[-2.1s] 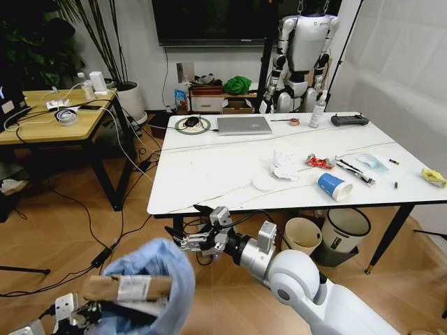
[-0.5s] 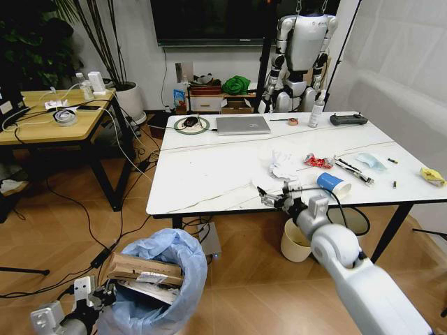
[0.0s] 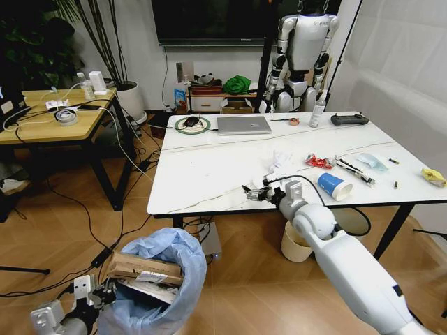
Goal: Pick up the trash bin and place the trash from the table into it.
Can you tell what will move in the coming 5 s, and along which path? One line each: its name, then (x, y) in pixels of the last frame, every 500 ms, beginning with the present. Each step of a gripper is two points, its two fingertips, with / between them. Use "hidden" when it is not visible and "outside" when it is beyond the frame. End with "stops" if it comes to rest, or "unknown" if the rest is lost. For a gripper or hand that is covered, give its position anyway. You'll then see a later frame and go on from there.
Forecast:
white plastic lid: (263, 183) (263, 183) (263, 183) (262, 180) (228, 189) (168, 221) (131, 247) (122, 257) (132, 257) (158, 268) (172, 274)
robot's right gripper: (264, 179)/(244, 187) (259, 179)/(242, 186) (261, 184)/(254, 187) (257, 186)/(257, 186) (220, 183)/(220, 183) (159, 232)/(159, 232) (111, 269)/(111, 269) (118, 275)/(118, 275) (126, 274)/(126, 274) (140, 257)/(130, 269) (183, 208)/(161, 226)

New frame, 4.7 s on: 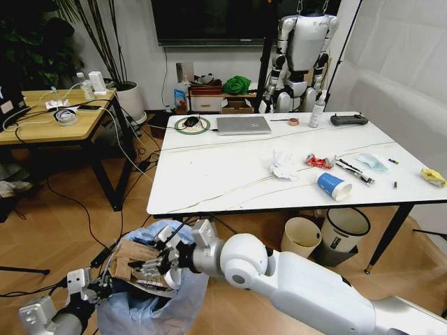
crumpled white paper: (284, 166) (284, 166) (284, 166) (284, 166) (284, 165) (284, 165) (273, 164) (219, 165) (175, 195) (143, 269) (144, 276)
robot's right gripper: (148, 248)/(132, 265) (231, 178)/(207, 187) (293, 175)/(269, 180) (296, 169)/(274, 177) (290, 167)/(270, 178) (289, 172)/(280, 177) (285, 175)/(285, 175) (250, 164)/(250, 164) (164, 223)/(164, 223) (164, 268)/(163, 268) (166, 266)/(165, 266)

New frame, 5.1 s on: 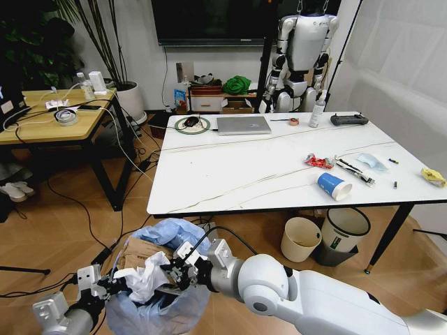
white plastic lid: hidden (172, 268) (172, 268) (172, 268) (173, 269) (174, 271) (175, 272) (176, 273) (179, 275) stops
crumpled white paper: (145, 277) (147, 271) (154, 278) (156, 281) (157, 281) (157, 283) (158, 286) (160, 287) (163, 289) (165, 291) (165, 292)
blue paper cup: (335, 186) (335, 186) (335, 186) (335, 186) (335, 186) (334, 186) (331, 187) (321, 186) (312, 187) (302, 186) (291, 187)
crushed red can: (319, 162) (319, 162) (319, 162) (319, 162) (319, 162) (319, 162) (317, 162) (308, 162) (300, 162) (292, 162) (282, 162)
brown cardboard piece: (148, 260) (144, 259) (144, 260) (145, 260) (147, 260) (147, 262) (147, 264) (149, 265) (152, 266) (154, 268) (154, 269)
robot's left gripper: (122, 265)/(123, 265) (117, 265)/(117, 265) (116, 266)/(116, 266) (117, 266)/(117, 266) (120, 266)/(120, 266) (118, 267)/(118, 267) (120, 270)/(120, 270) (122, 271)/(122, 271) (124, 272)/(124, 272) (126, 273)/(127, 273) (127, 275)/(127, 275)
robot's right gripper: (165, 265)/(162, 268) (182, 245)/(168, 263) (202, 236)/(182, 260) (233, 212)/(212, 230) (332, 188)/(306, 189) (356, 208)/(330, 205) (350, 227)/(324, 223) (351, 225)/(325, 221) (350, 226)/(324, 222) (352, 228)/(326, 224) (353, 229)/(328, 224)

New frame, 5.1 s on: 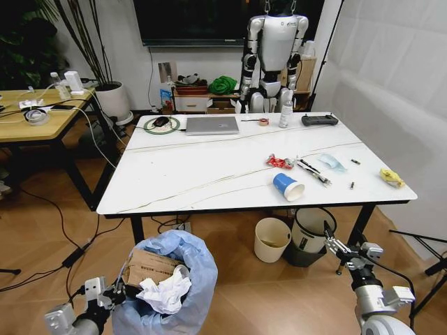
blue paper cup: (288, 187) (270, 186) (265, 186) (265, 186) (265, 186) (265, 186) (264, 186) (263, 185) (261, 177) (234, 194) (216, 200)
crushed red can: (280, 162) (264, 162) (259, 162) stops
robot's right gripper: (353, 229)/(328, 224) (356, 229)/(330, 225) (349, 214)/(323, 212) (292, 188)/(273, 187) (269, 192)/(251, 193) (269, 192)/(251, 193) (263, 188)/(254, 189) (257, 189)/(257, 189) (254, 185)/(254, 185) (212, 222)/(212, 222) (220, 216)/(220, 216)

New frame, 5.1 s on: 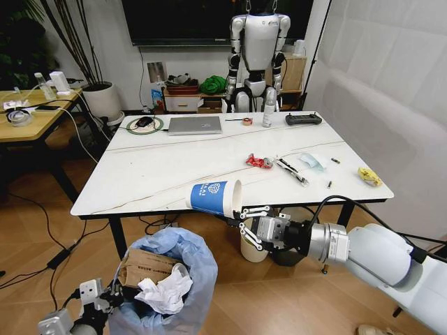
trash bin with blue liner: (163, 284) (170, 282) (175, 283) (170, 281) (170, 280) (167, 278) (166, 279) (164, 279) (162, 278) stops
white plastic lid: (180, 276) (187, 275) (193, 276) hidden hidden hidden hidden hidden hidden hidden hidden
crumpled white paper: (165, 292) (172, 291) (176, 293) (171, 292) (167, 293) (161, 293) (159, 294) (158, 294) stops
blue paper cup: (215, 198) (197, 208) (186, 234) (171, 252) (169, 263) (168, 264) (170, 268) (172, 269) stops
brown cardboard piece: (150, 269) (159, 266) (163, 265) (159, 262) (155, 263) (152, 262) (152, 262) (151, 262) (149, 262) stops
robot's left gripper: (123, 276)/(124, 276) (131, 271)/(131, 271) (137, 268)/(137, 268) (134, 264)/(134, 264) (136, 263)/(136, 263) (136, 263)/(136, 263) (135, 263)/(135, 263) (134, 264)/(134, 264) (132, 261)/(132, 261) (126, 265)/(126, 265) (120, 267)/(121, 267)
robot's right gripper: (219, 216)/(219, 216) (198, 223)/(198, 223) (186, 252)/(186, 253) (169, 272)/(169, 272) (172, 283)/(172, 283) (170, 277)/(170, 278) (162, 262)/(157, 283) (182, 213)/(166, 250) (272, 137)/(247, 149) (287, 147)/(265, 152) (269, 160)/(251, 164)

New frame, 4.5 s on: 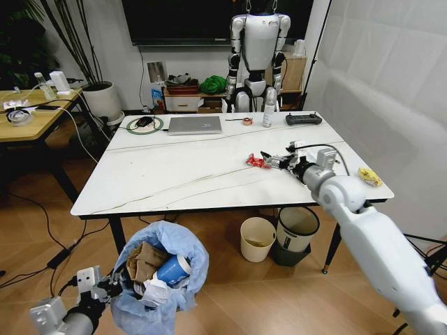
robot's right gripper: (287, 147)/(265, 152) (269, 160)/(251, 164) (265, 162)/(247, 165) (270, 162)/(252, 166) (265, 164)/(247, 168) (267, 162)/(249, 166) (258, 168)/(241, 173) (254, 157)/(236, 163) (268, 166)/(251, 170) (262, 167)/(248, 170) (261, 167)/(253, 169)

